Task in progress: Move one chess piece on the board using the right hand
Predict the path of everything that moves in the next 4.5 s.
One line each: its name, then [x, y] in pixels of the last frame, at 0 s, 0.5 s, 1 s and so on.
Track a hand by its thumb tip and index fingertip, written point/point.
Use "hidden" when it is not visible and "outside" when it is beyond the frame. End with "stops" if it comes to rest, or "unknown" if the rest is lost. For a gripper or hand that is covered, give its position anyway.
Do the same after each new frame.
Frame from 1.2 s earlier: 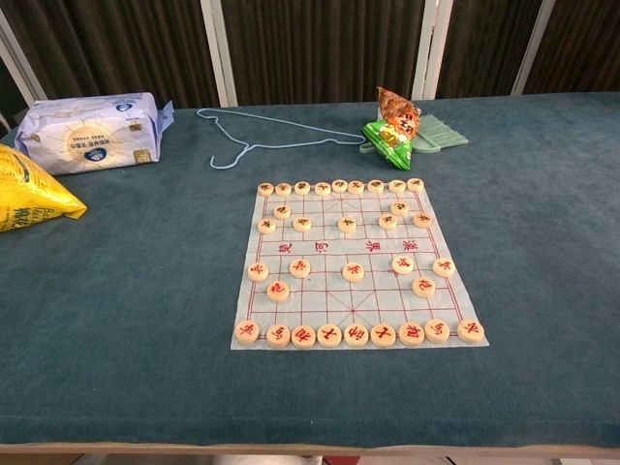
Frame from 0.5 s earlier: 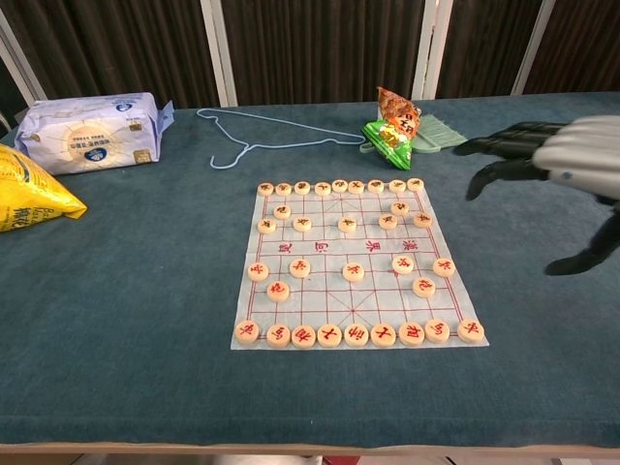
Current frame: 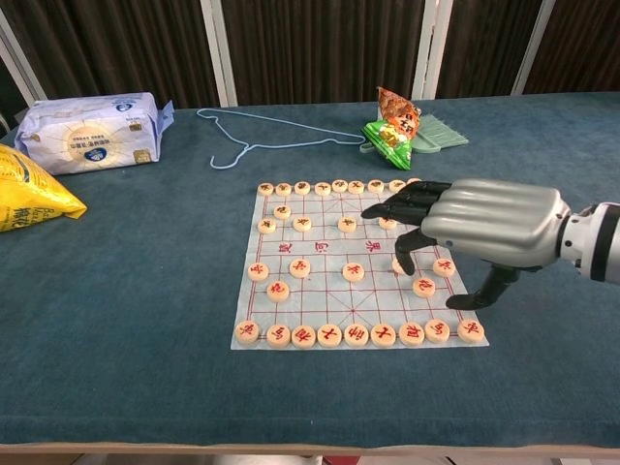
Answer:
round wooden red cannon chess piece: [423, 287] [423, 287] [423, 287] [424, 285] [396, 277] [365, 282] [355, 288] stops
five-fingered robot hand: [449, 303]/[410, 272] [438, 303]/[407, 276] [433, 298]/[410, 278] [431, 296]/[412, 278] [403, 289]/[385, 269] [372, 294]/[353, 274] [361, 299]/[344, 280] [363, 294]/[332, 266] [368, 286]/[317, 243] outside

